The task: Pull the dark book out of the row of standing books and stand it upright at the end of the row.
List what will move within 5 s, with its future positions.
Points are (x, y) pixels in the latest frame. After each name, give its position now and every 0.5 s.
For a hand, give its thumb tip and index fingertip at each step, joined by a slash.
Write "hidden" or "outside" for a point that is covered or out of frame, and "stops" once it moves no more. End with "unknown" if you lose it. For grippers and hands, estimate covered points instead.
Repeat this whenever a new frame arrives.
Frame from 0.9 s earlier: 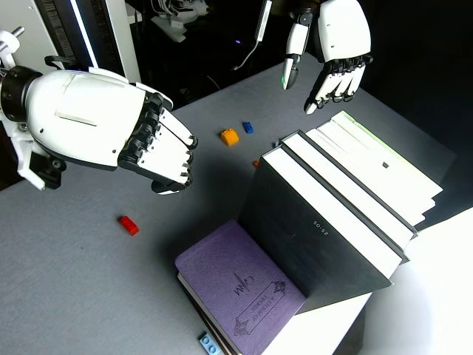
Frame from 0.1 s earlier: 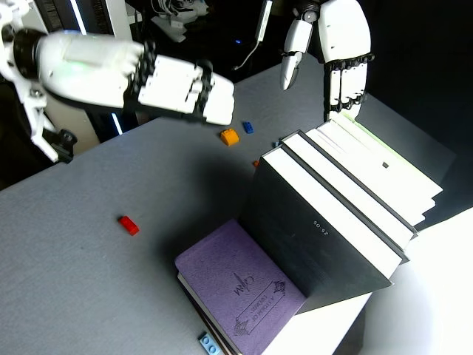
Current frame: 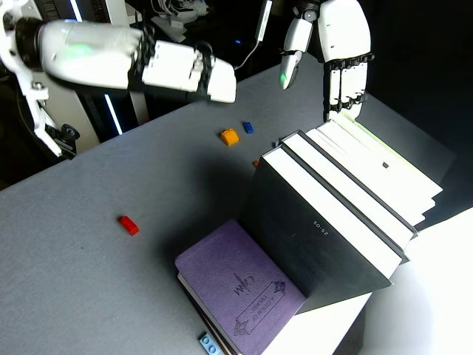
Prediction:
black hardcover book marked 25-04: (325, 216) (325, 216) (325, 216) (325, 216) (325, 216) (323, 216) (303, 195) (291, 179) (281, 166) (272, 159) (263, 163)
left robot hand: (183, 78)/(231, 80) (185, 56)/(240, 80) (228, 61)/(282, 81) (247, 84)/(306, 107) (255, 112)/(305, 136) (244, 117)/(297, 143) (216, 96)/(269, 120) (201, 88)/(252, 108) (190, 82)/(239, 101) (183, 83)/(230, 100) (176, 95)/(221, 112)

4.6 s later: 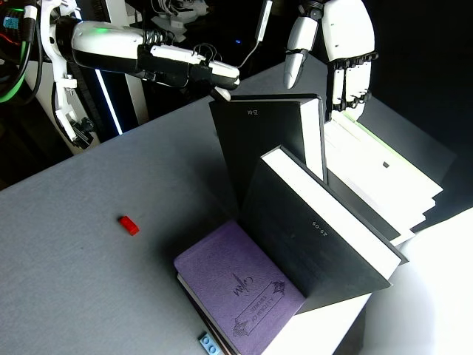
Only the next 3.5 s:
black hardcover book marked 25-04: (271, 158) (262, 164) (253, 170) (246, 179) (242, 185) stops
left robot hand: (182, 83)/(228, 100) (174, 99)/(219, 115) (167, 114)/(210, 129) (159, 127)/(199, 142) (155, 129)/(191, 145) (157, 119)/(188, 138) (160, 109)/(186, 131) (161, 104)/(184, 127)
right robot hand: (288, 88)/(333, 124) (288, 88)/(333, 124) (288, 88)/(333, 124) (289, 88)/(333, 124) (289, 88)/(331, 124) (288, 88)/(327, 122) (288, 89)/(323, 121) (287, 89)/(320, 120)

